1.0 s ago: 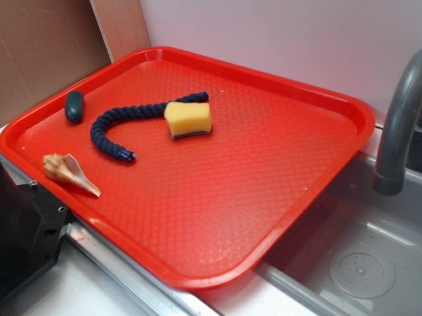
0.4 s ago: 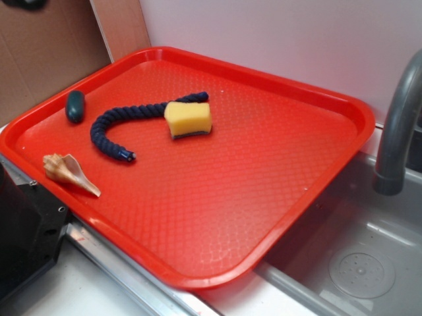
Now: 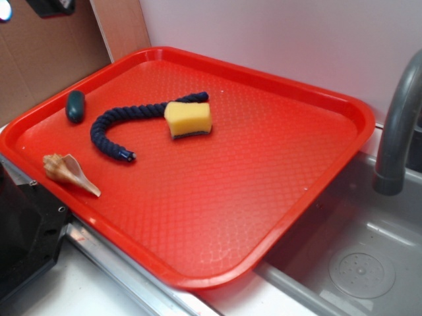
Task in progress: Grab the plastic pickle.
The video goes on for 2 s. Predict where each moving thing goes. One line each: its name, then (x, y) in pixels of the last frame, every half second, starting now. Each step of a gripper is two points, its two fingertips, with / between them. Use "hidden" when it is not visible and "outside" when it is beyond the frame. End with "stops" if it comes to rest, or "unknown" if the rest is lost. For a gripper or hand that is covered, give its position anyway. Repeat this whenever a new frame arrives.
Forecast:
dark green plastic pickle: (75, 107) (75, 107) (75, 107) (78, 107) (76, 81)
robot's right gripper: (5, 22)/(56, 16) (32, 63)/(80, 47) (49, 94)/(93, 82) (67, 114)/(100, 108) (69, 90)/(98, 85)

